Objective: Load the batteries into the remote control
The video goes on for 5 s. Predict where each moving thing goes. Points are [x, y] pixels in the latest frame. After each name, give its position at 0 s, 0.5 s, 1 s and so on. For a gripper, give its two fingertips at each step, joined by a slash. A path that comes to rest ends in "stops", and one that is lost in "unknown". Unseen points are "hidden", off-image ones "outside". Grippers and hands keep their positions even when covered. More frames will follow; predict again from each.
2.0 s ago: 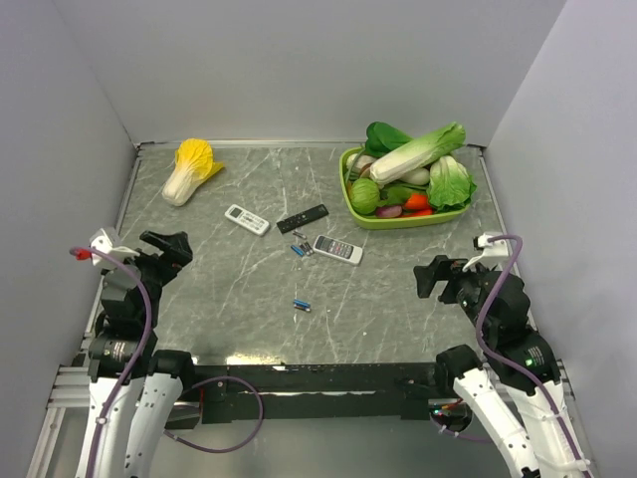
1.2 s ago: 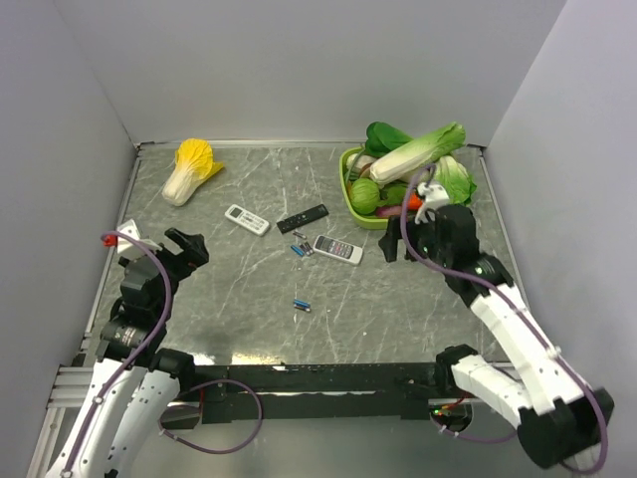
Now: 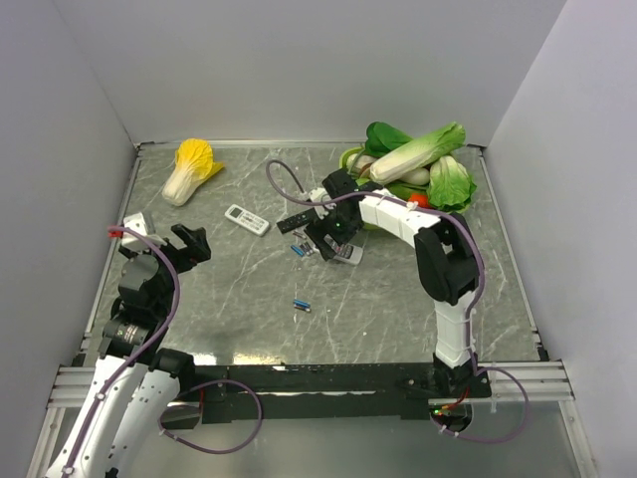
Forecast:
white remote control with grey keypad: [337, 250] [337, 250] [337, 252] [335, 255] [336, 254] [336, 250] [330, 246] [314, 236] [300, 245] [297, 245] [289, 240]
robot's left gripper: [167, 240]/[201, 228] [168, 240]/[202, 228] [169, 239]/[203, 229] [173, 239]/[207, 229] [174, 239]/[208, 230] [176, 239]/[210, 230] [205, 237]/[235, 236] [258, 231]/[274, 244] [281, 216]/[289, 232] [295, 219]/[298, 229] [291, 216]/[297, 218]
robot's right gripper: [326, 259]/[344, 240] [333, 263]/[349, 243] [343, 281]/[356, 266] [341, 289]/[359, 275] [328, 274]/[351, 264] [335, 272]/[350, 267] [331, 272]/[347, 267] [311, 263]/[319, 253] [303, 275]/[305, 264] [301, 275]/[302, 263] [298, 270]/[301, 256]

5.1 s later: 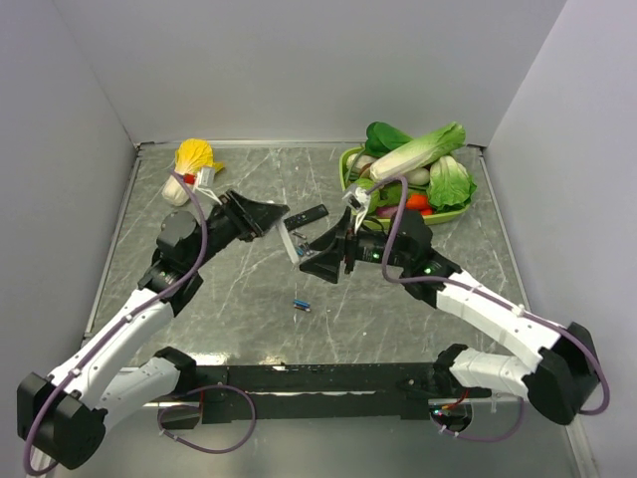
white remote control with grey keypad: [287, 239] [272, 235] [268, 235] [276, 228] [286, 224] [288, 229] [287, 234] [280, 232] [276, 234] [271, 231] [271, 231]
robot's left gripper: [278, 210]/[287, 206] [259, 215]/[269, 205] [254, 215]/[265, 205] [245, 217]/[260, 206] [246, 210]/[267, 219] [280, 212]/[287, 227] [284, 216]/[284, 227] [283, 218]/[283, 224] [276, 219]/[277, 221] [269, 216]/[271, 216] [266, 217]/[268, 216]
robot's right gripper: [300, 265]/[309, 246] [277, 258]/[298, 232] [271, 254]/[286, 239] [275, 252]/[279, 248] [303, 243]/[305, 240] [297, 256]/[298, 253] [297, 260]/[298, 257] [290, 258]/[290, 256] [288, 260]/[291, 252] [287, 249]/[302, 241] [291, 249]/[307, 244]

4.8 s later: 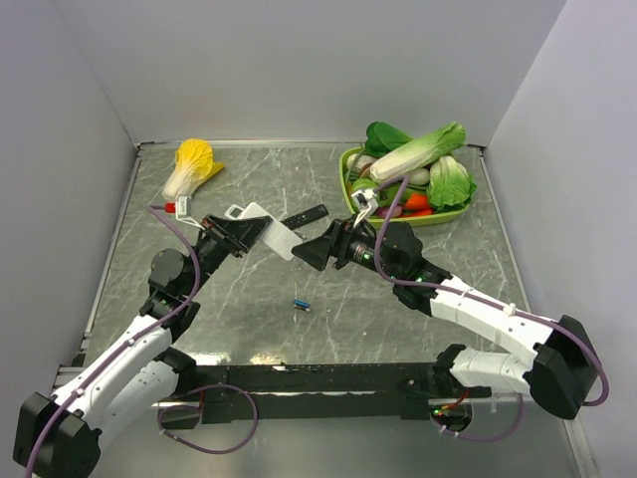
white remote control with grey keypad: [271, 231] [271, 231] [269, 233] [269, 232] [268, 232] [267, 233] [267, 232] [262, 226] [251, 234] [245, 264] [246, 285]
white battery cover: [290, 247] [290, 247] [288, 249] [288, 248] [287, 248] [287, 248] [290, 247] hidden [318, 279] [318, 279] hidden
robot's left gripper: [267, 217]/[269, 216] [266, 217]/[268, 216] [265, 219]/[267, 218] [266, 218]/[267, 218] [266, 217]/[267, 217] [264, 218]/[265, 218] [261, 219]/[262, 217] [254, 211]/[254, 209] [250, 221]/[251, 219] [237, 261]/[239, 258] [238, 275]/[241, 272]
robot's right gripper: [293, 248]/[309, 242] [286, 252]/[302, 248] [286, 247]/[301, 245] [286, 245]/[299, 245] [286, 244]/[296, 245] [287, 245]/[292, 246] [290, 244]/[294, 245] [302, 253]/[304, 253] [320, 257]/[320, 257] [330, 278]/[340, 275] [304, 292]/[314, 285]

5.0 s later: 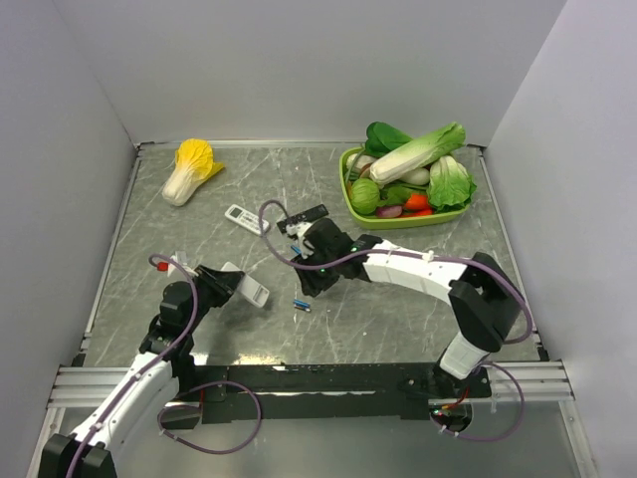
white remote control with grey keypad: [246, 285] [246, 285] [246, 284] [246, 284] [249, 281] [256, 281] [268, 283] [273, 277] [279, 274] [281, 276] [285, 277]
robot's left gripper: [238, 275]/[241, 272] [239, 274]/[242, 271] [240, 274]/[242, 271] [240, 274]/[242, 271] [242, 270]/[244, 268] [251, 269]/[253, 268] [267, 272]/[269, 271] [276, 264]/[277, 263] [283, 263]/[284, 262] [285, 267]/[285, 265] [288, 269]/[289, 268]
robot's right gripper: [304, 292]/[314, 285] [297, 312]/[303, 303] [300, 314]/[306, 306] [304, 311]/[306, 308] [307, 313]/[307, 313] [301, 292]/[301, 291] [306, 283]/[307, 282] [305, 288]/[305, 287] [299, 294]/[299, 293] stops

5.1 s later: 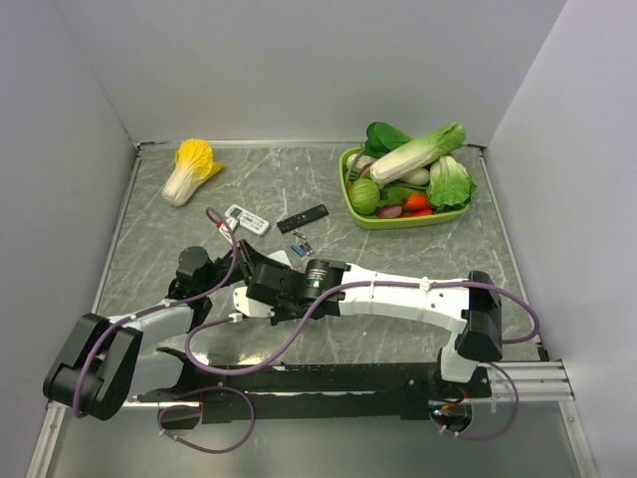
robot's right gripper: [300, 297]/[300, 296] [302, 299]/[301, 298] [301, 300]/[300, 299] [301, 300]/[300, 299] [301, 302]/[300, 297] [301, 301]/[299, 294] [300, 300]/[299, 292] [299, 299]/[298, 291] [298, 299]/[297, 289] [298, 298]/[297, 287] [297, 298]/[296, 283]

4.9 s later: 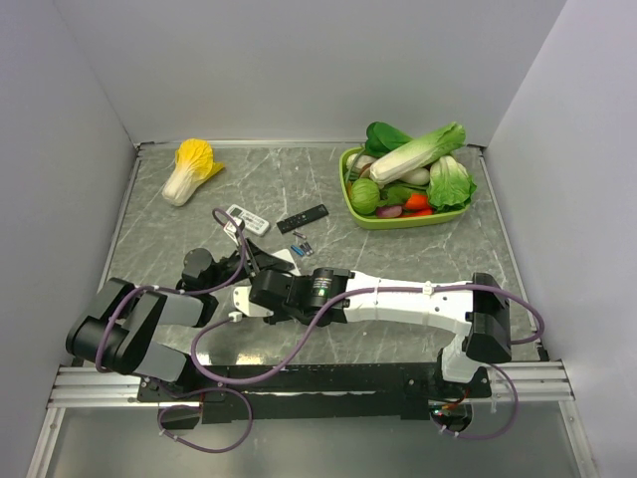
white remote control with grey keypad: [292, 276] [292, 276] hidden [288, 282] [286, 277] [284, 274] [280, 273] [279, 273] [283, 273] [287, 271] [290, 270]
small blue and dark battery: hidden hidden hidden [295, 297] [294, 293] [292, 289] [290, 287] [290, 285] [293, 286] [297, 285] [301, 284]
robot's left gripper: [293, 267]/[293, 265] [294, 269]/[293, 267] [292, 269]/[292, 267] [291, 272]/[291, 268] [289, 265]/[288, 262] [285, 263]/[285, 261] [279, 266]/[279, 263] [276, 262]/[275, 260] [281, 264]/[281, 261] [286, 259]/[286, 256] [290, 257]/[289, 254]
robot's right gripper: [297, 298]/[296, 284] [297, 299]/[295, 278] [294, 301]/[292, 277] [290, 275]/[296, 255] [302, 277]/[311, 265] [295, 282]/[305, 272] [297, 277]/[307, 270] [296, 274]/[307, 267] [306, 274]/[311, 260] [309, 284]/[308, 267] [308, 280]/[306, 269]

